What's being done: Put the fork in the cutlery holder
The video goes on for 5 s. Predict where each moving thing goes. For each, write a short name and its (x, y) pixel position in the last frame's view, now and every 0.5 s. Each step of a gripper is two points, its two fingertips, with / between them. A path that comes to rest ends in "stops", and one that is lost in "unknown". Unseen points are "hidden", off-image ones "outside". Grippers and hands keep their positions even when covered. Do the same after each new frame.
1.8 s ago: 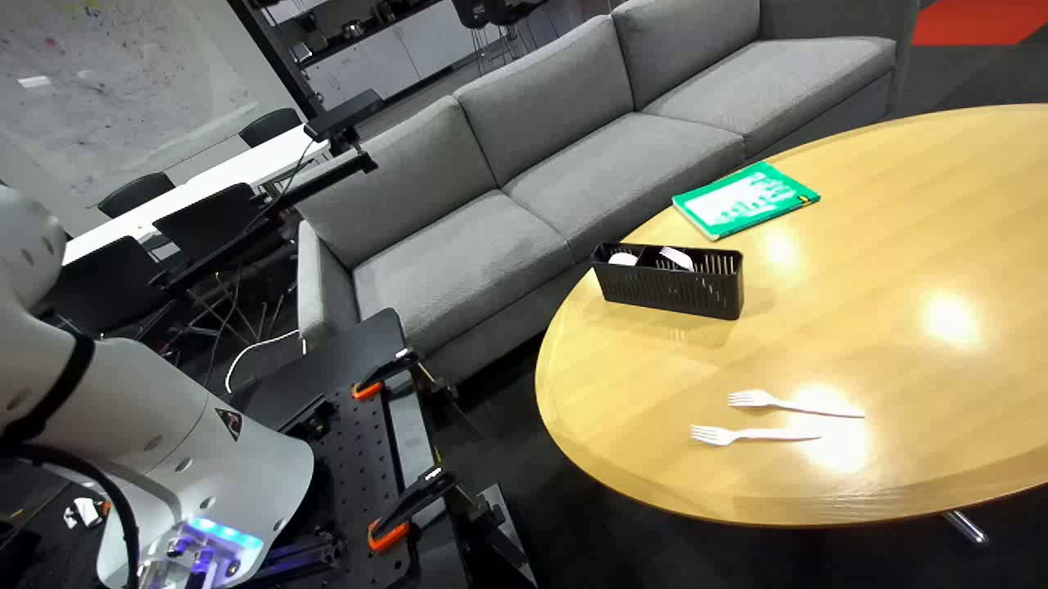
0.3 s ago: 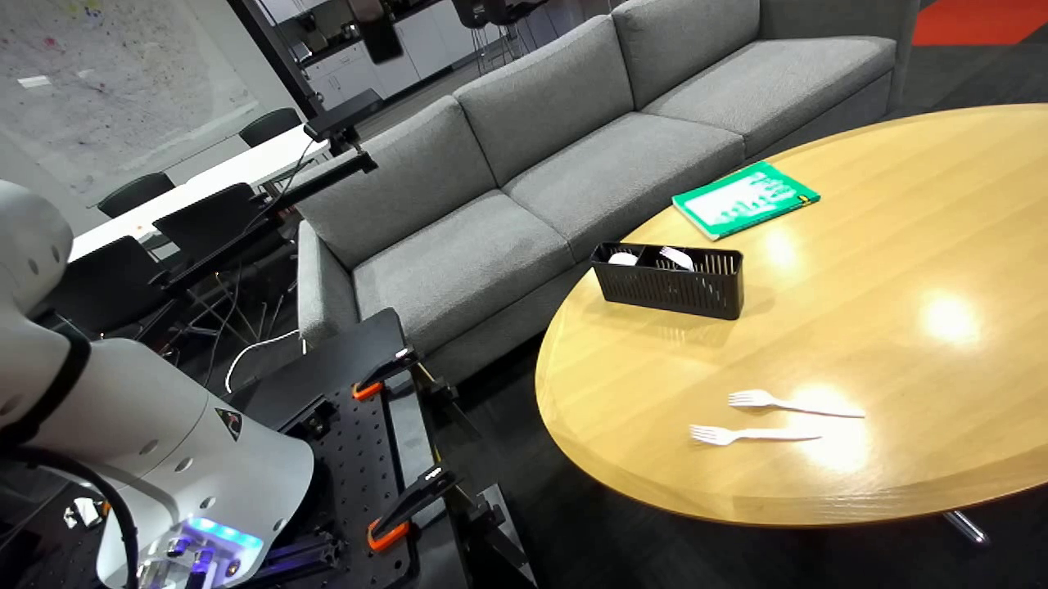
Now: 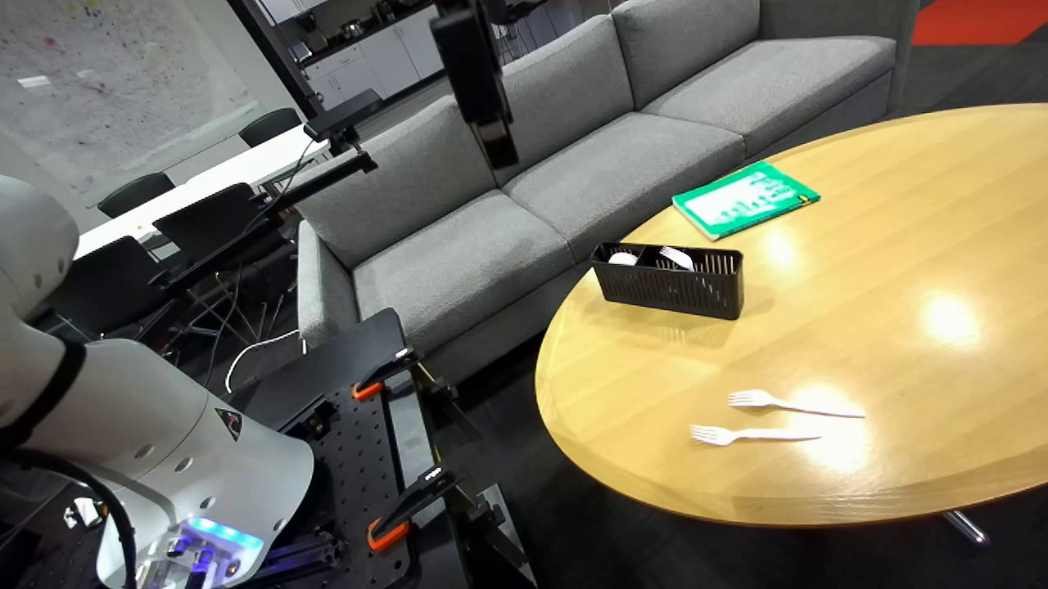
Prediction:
white plastic fork: (792, 406) (792, 406) (792, 406) (792, 406) (792, 406) (792, 406) (792, 406) (792, 406) (791, 396) (742, 326) (686, 247)
gripper: (508, 158)/(502, 122) (596, 281)/(599, 229) (607, 288)/(611, 237) (667, 306)/(678, 252) (744, 373)/(751, 319) (766, 404)/(771, 351) (775, 413)/(778, 361) (779, 413)/(780, 383) (780, 401)/(780, 394) (767, 346)/(767, 339) (693, 243)/(694, 236)

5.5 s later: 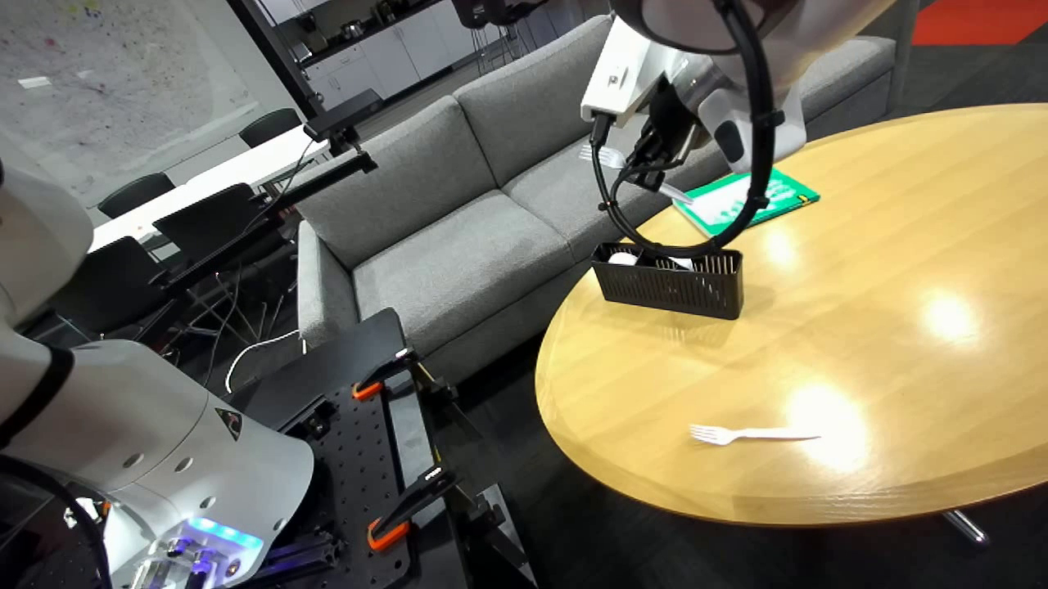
white plastic fork: (634, 173) (626, 188) (618, 205) (624, 219) (639, 228) (654, 241) (668, 256) (682, 270) hidden hidden hidden
gripper: (629, 179)/(631, 172) (620, 178)/(623, 172) (605, 205)/(608, 200) (612, 215)/(616, 210) (627, 222)/(631, 218) (634, 235)/(646, 224) (629, 244)/(662, 214) (656, 247)/(690, 206) (685, 267)/(706, 217) (727, 328)/(729, 274) (747, 373)/(739, 318)

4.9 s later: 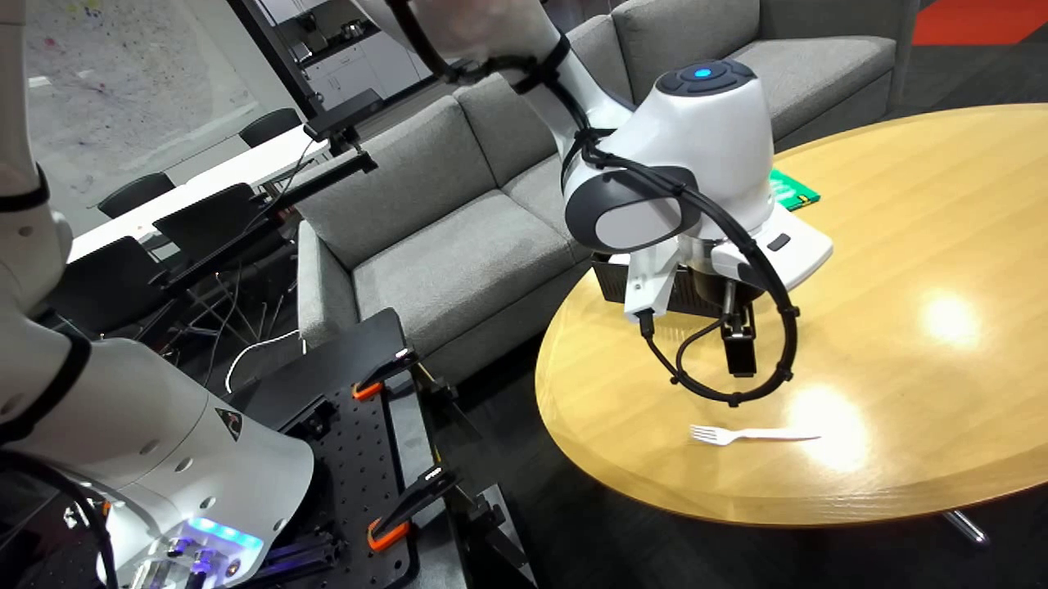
white plastic fork: (752, 434) (752, 434) (752, 434) (752, 434) (754, 432) (756, 430) (752, 413) (727, 355) (702, 296) (679, 243) (671, 220)
gripper: (746, 373)/(738, 318) (750, 379)/(738, 325) (756, 420)/(743, 364) (768, 446)/(755, 388) (776, 460)/(762, 402) (781, 449)/(774, 419) (782, 435)/(780, 426) (772, 401)/(772, 392) (740, 322)/(742, 313) (694, 261)/(697, 253) (678, 223)/(682, 216)

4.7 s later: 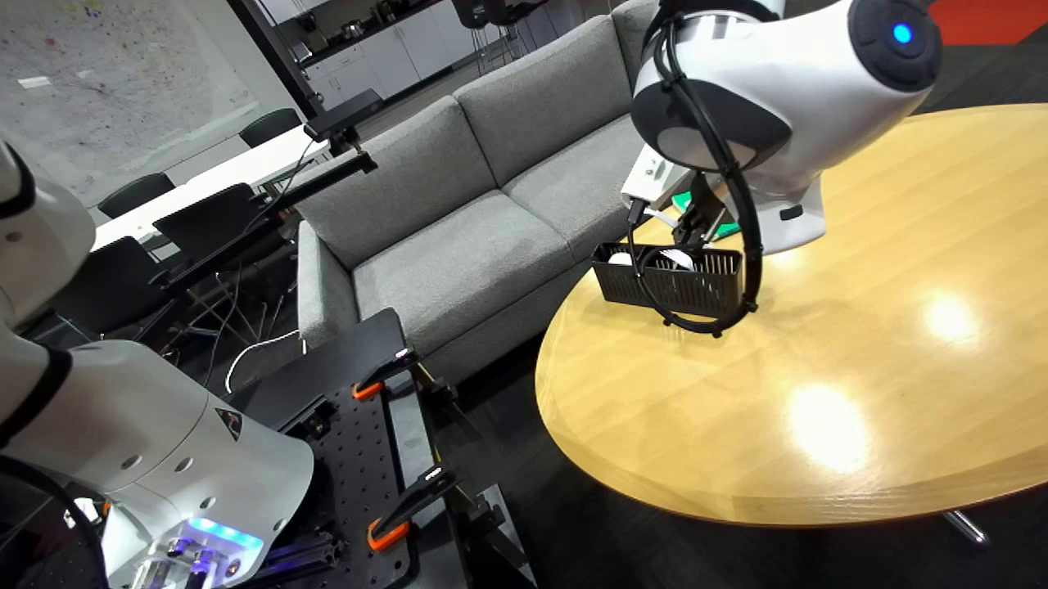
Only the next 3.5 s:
white plastic fork: (668, 221) (674, 220) (688, 229) (696, 235) (698, 243) (702, 255) (700, 268) (698, 275)
gripper: (681, 237)/(685, 229) (682, 227)/(687, 219) (694, 240)/(700, 233) (698, 252)/(704, 246) (694, 258)/(700, 252) (685, 268)/(712, 245) (680, 270)/(718, 232) (679, 253)/(708, 205)

